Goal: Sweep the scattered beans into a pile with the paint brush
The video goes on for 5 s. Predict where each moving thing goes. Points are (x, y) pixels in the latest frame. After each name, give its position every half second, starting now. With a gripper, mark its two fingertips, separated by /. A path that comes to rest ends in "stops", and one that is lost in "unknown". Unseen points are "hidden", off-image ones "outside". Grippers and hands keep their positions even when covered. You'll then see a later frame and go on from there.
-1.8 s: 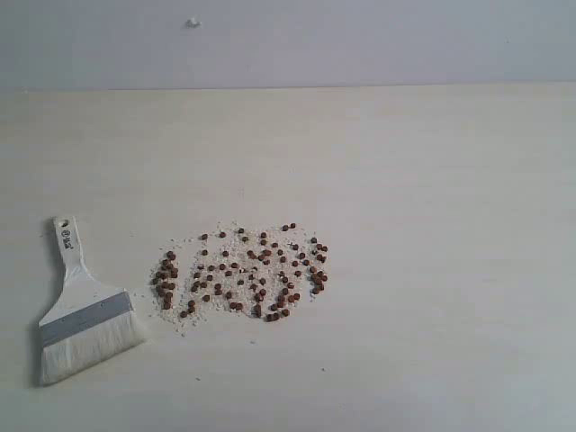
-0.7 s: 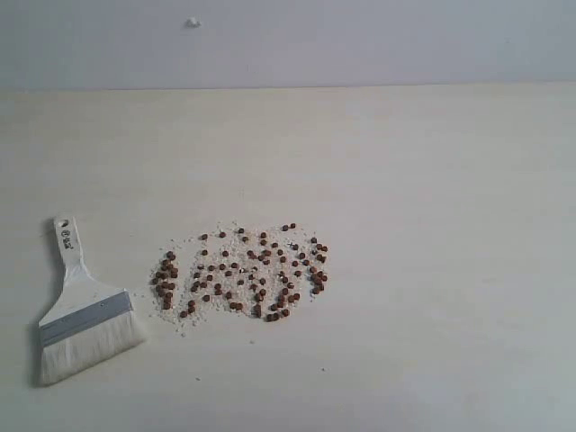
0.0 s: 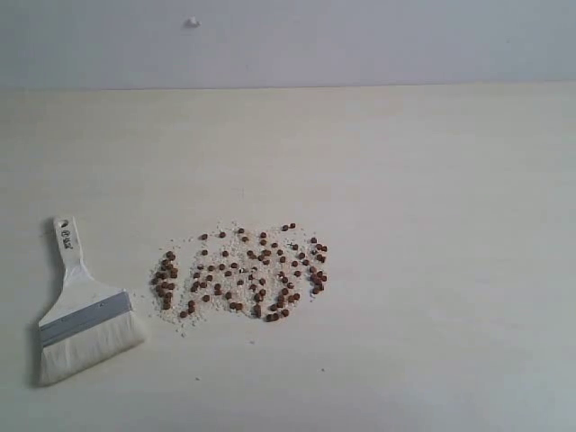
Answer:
white paint brush: (87, 311) (87, 311) (87, 311) (87, 311) (87, 311) (87, 311) (87, 311) (87, 311) (87, 311) (78, 306) (75, 304)
robot's left gripper: outside outside (81, 207)/(86, 205) (86, 257)/(130, 244) (108, 273)/(151, 255) (91, 271)/(136, 254) (93, 293)/(137, 278) (95, 295)/(139, 281) (95, 295)/(139, 281) (103, 288)/(134, 282) (103, 287)/(134, 282)

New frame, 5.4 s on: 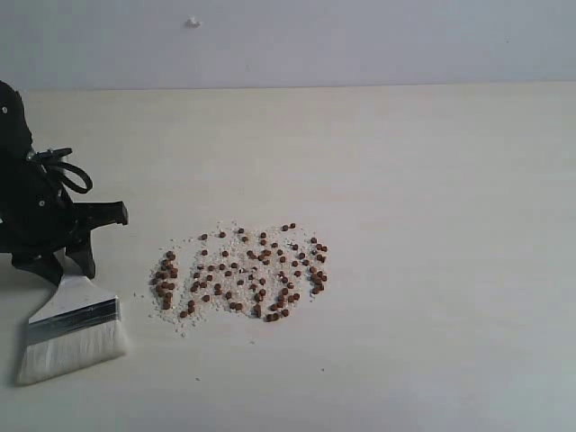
white paint brush: (74, 303) (74, 303) (74, 303) (72, 302) (67, 290) (68, 271) (63, 254) (81, 215) (124, 178) (155, 183) (168, 185)
robot's left gripper: (103, 287)/(134, 282) (103, 287)/(134, 282) (102, 287)/(134, 282) (102, 288)/(133, 283) (95, 261)/(126, 258) (99, 257)/(129, 253) (89, 231)/(120, 229) (104, 179)/(133, 179) (162, 155)/(183, 162) (230, 165)/(232, 196) (238, 187)/(235, 230)

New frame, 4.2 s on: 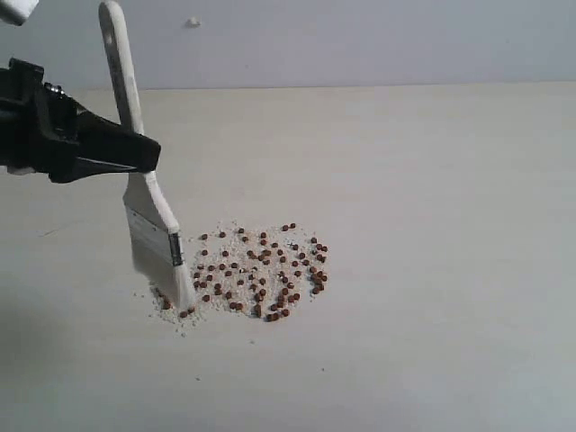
white paint brush: (148, 182) (160, 184) (173, 185) (186, 187) (185, 184) (185, 181) (187, 183) (191, 184) (194, 177) (197, 183) (203, 191)
robot's left gripper: (189, 167)/(203, 184) (235, 159)/(233, 199) (240, 199)/(236, 241) (240, 199)/(236, 241) (240, 192)/(238, 232) (241, 190)/(238, 230) (240, 189)/(239, 228) (245, 190)/(246, 224) (245, 184)/(249, 215) (243, 191)/(248, 221) (253, 197)/(259, 222)
robot's right gripper: outside outside outside outside outside outside outside (498, 146)/(498, 146) (329, 149)/(366, 126) (142, 106)/(199, 86) (163, 137)/(223, 103)

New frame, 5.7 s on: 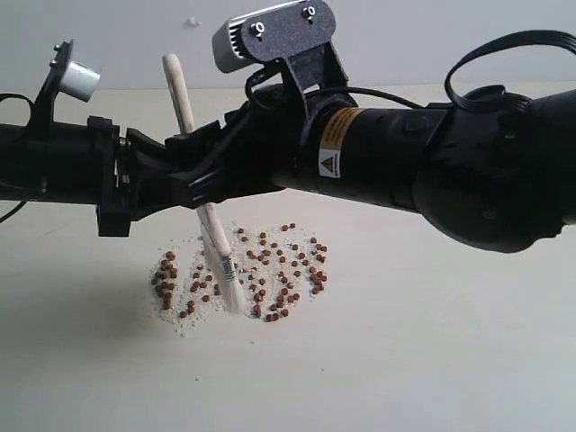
white paint brush: (205, 193) (205, 193) (205, 193) (210, 192) (216, 191) (266, 180) (347, 162) (396, 174) (445, 185) (424, 178) (417, 190)
robot's left gripper: (254, 197)/(261, 220) (254, 197)/(261, 220) (254, 197)/(261, 220) (256, 197)/(262, 221) (257, 194)/(263, 215) (262, 193)/(268, 221) (265, 210)/(266, 220) (183, 136)/(184, 136) (47, 39)/(48, 39) outside outside
robot's right gripper: (167, 152)/(224, 127) (151, 123)/(210, 102) (152, 126)/(209, 105) (165, 119)/(196, 107) (178, 112)/(189, 107) (213, 97)/(225, 94) (333, 75)/(345, 72) (471, 120)/(484, 118) (458, 96)/(470, 96) (431, 92)/(444, 90) (419, 110)/(432, 108)

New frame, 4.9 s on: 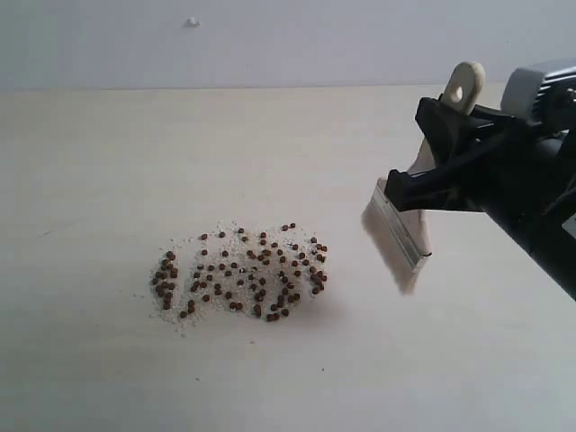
white paint brush: (419, 189) (409, 196) (431, 187) (448, 202) (414, 216) (367, 204) (344, 203) (321, 201) (318, 177) (344, 197) (349, 226)
robot's right gripper: (422, 106)/(434, 104) (403, 117)/(415, 113) (420, 94)/(433, 91) (460, 121)/(473, 119) (418, 140)/(430, 137) (355, 132)/(366, 130) (315, 136)/(325, 135) (307, 131)/(317, 131) (307, 91)/(318, 90) (366, 121)/(378, 121) (376, 151)/(387, 153)

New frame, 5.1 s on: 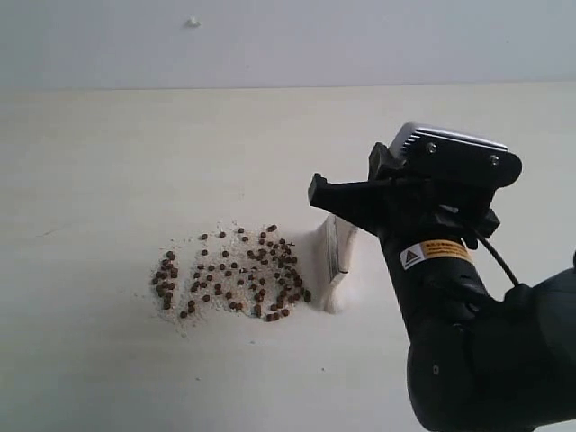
white paint brush: (349, 229) (317, 223) (306, 211) (300, 198) (306, 172) (307, 161) (285, 174) (270, 177) (301, 140) (335, 117) (271, 148)
red-brown beans with white grains: (233, 274) (225, 274) (221, 274) stops
robot's right gripper: (376, 155)/(387, 157) (337, 149)/(347, 152) (332, 139)/(343, 141) (325, 113)/(337, 115) (302, 81)/(312, 79) (292, 101)/(301, 98) (268, 107)/(276, 104) (245, 114)/(253, 111) (285, 70)/(293, 66) (320, 37)/(326, 34) (244, 88)/(249, 85)

